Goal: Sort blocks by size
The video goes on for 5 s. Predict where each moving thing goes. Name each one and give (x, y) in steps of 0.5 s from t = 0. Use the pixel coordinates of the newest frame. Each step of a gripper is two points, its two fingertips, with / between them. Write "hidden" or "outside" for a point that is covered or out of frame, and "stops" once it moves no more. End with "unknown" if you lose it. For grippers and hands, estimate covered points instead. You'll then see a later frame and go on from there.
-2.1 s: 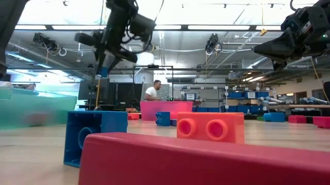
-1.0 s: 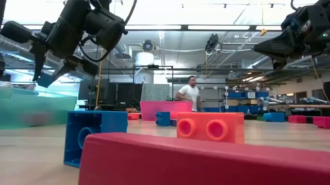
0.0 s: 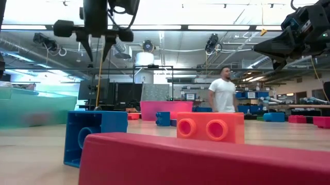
small blue block: (163, 119) (163, 119) (163, 119) (163, 119) (163, 119) (163, 119) (163, 119) (157, 110) (144, 88) hidden hidden
robot's left gripper: (92, 61)/(103, 62) (103, 62)/(113, 62) (105, 62)/(114, 63) (127, 62)/(133, 63) (147, 61)/(154, 57) (163, 89)/(175, 80) (159, 117)/(169, 114) (160, 120)/(166, 119) (153, 109)/(157, 107) (97, 67)/(99, 63) (44, 86)/(47, 82)

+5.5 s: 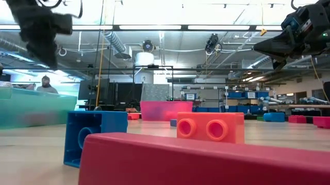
rounded blue block: (274, 117) (274, 117) (274, 117) (274, 117) (274, 117) (274, 117) (274, 117) (273, 117) (272, 117) (265, 96) (206, 77)
robot's left gripper: (55, 72)/(55, 66) (76, 61)/(76, 55) (97, 65)/(100, 60) (104, 61)/(107, 56) (95, 63)/(98, 55) (95, 57)/(97, 49) (95, 57)/(97, 49) (95, 57)/(98, 49) (95, 57)/(98, 49) (98, 55)/(100, 47) (97, 55)/(100, 47)
robot's right gripper: (254, 48)/(253, 49) (254, 48)/(253, 49) (252, 42)/(251, 43) (244, 28)/(244, 28) (243, 57)/(246, 58) (261, 89)/(270, 88) (266, 109)/(270, 104) (278, 112)/(278, 108) (280, 121)/(280, 119) (266, 98)/(269, 97) (201, 69)/(206, 72)

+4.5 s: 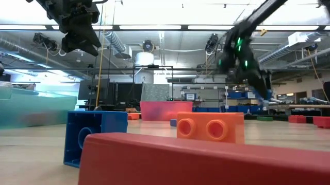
rounded blue block: (265, 96) (206, 77) (172, 89) (164, 105) (160, 112) stops
robot's left gripper: (98, 55)/(100, 47) (97, 55)/(100, 47) (98, 55)/(100, 47) (98, 56)/(101, 48) (98, 57)/(103, 47) (109, 67)/(115, 62) (111, 90)/(107, 90) (111, 106)/(102, 106) (115, 111)/(106, 111) (116, 113)/(108, 114) (112, 114)/(105, 114)
robot's right gripper: (266, 98)/(269, 97) (201, 69)/(206, 72) (167, 90)/(172, 91) (166, 90)/(173, 92) (189, 59)/(196, 62) (210, 54)/(218, 61) (217, 55)/(224, 62) stops

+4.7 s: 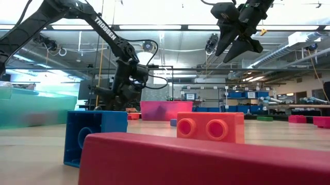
robot's left gripper: (116, 114)/(108, 114) (112, 114)/(105, 115) (114, 115)/(107, 115) (115, 112)/(109, 113) (122, 108)/(118, 109) (128, 111)/(125, 112) (121, 115)/(117, 116) (117, 114)/(113, 115) (114, 115)/(110, 115) stops

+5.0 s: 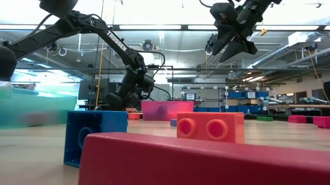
flat yellow block: hidden hidden hidden (107, 85) (74, 62) (54, 48) hidden hidden hidden hidden hidden
robot's left gripper: (114, 117)/(110, 118) (114, 117)/(112, 118) (121, 109)/(120, 109) (124, 80)/(125, 80) (103, 48)/(106, 48) (23, 47)/(29, 45) outside outside outside outside outside
robot's right gripper: (214, 55)/(220, 61) (214, 55)/(220, 61) (214, 54)/(220, 61) (215, 54)/(220, 61) (220, 55)/(224, 62) (222, 53)/(224, 61) (222, 52)/(224, 60) (218, 50)/(220, 58) (219, 49)/(220, 57) (218, 51)/(220, 58) (202, 69)/(206, 76)

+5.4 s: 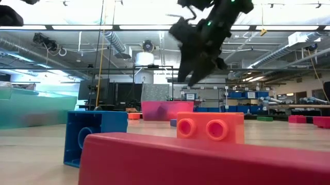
red block: hidden hidden hidden hidden (107, 29) (61, 45) (31, 71) (25, 104) hidden hidden hidden
robot's left gripper: outside outside outside outside outside outside outside outside outside (29, 24)/(16, 8) (94, 17)/outside
robot's right gripper: (180, 82)/(189, 86) (182, 106)/(193, 107) (184, 121)/(194, 120) (179, 101)/(185, 102) (103, 27)/(108, 33) (49, 41)/(55, 47) (29, 61)/(36, 66) (29, 67)/(42, 75) (89, 50)/(94, 55) (162, 40)/(163, 42) (285, 16)/(285, 17)

